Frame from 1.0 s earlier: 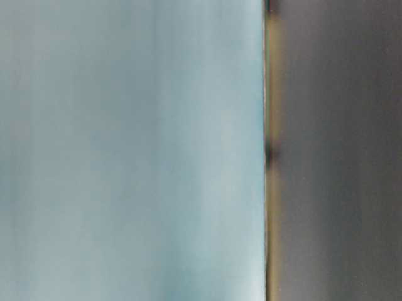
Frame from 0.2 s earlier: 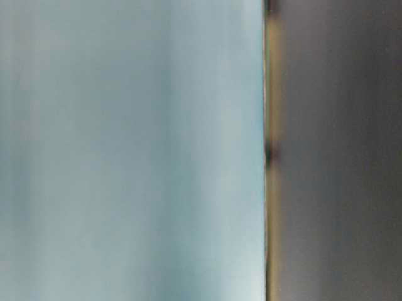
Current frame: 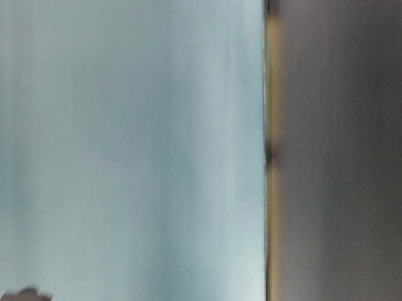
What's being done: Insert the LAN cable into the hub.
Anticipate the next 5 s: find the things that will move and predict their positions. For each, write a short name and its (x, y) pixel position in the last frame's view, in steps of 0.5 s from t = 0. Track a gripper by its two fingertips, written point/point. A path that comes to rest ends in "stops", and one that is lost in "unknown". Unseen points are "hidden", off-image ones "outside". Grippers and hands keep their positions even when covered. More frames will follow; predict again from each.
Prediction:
gray USB hub: hidden hidden hidden hidden hidden hidden hidden (366, 252) (349, 257) (352, 258) (310, 258)
left gripper: outside outside outside outside outside outside outside (358, 288)/(373, 300) (336, 297)/(355, 300) (339, 299)/(356, 300) (292, 296)/(309, 300)
right gripper: outside outside (255, 4)/(260, 0) (246, 9)/(254, 2) (245, 11)/(254, 2) (251, 11)/(260, 3) (273, 17)/(285, 9) (336, 54)/(355, 38) (401, 95)/(401, 75) outside (381, 132)/(386, 122)

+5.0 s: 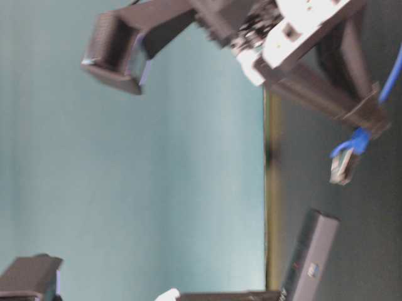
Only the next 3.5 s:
gray USB hub: (310, 258) (315, 249) (322, 246) (326, 241) (327, 235) (329, 229) (336, 229) (340, 229)
blue LAN cable: (362, 133) (356, 135) (363, 138) (368, 140) (371, 141) (374, 142) (374, 137) (373, 134)
left gripper: (292, 297)/(309, 300) (298, 280)/(315, 295) (302, 273)/(322, 292) (304, 266)/(324, 286) (305, 257)/(324, 277) (306, 248)/(324, 268) (316, 248)/(335, 268) (322, 248)/(342, 268)
right gripper: (381, 132)/(386, 122) (371, 143)/(375, 134) (381, 140)/(384, 131) (387, 138)/(390, 129) (392, 137)/(394, 128) (396, 135)/(398, 127) (393, 135)/(396, 126) (392, 135)/(395, 126)

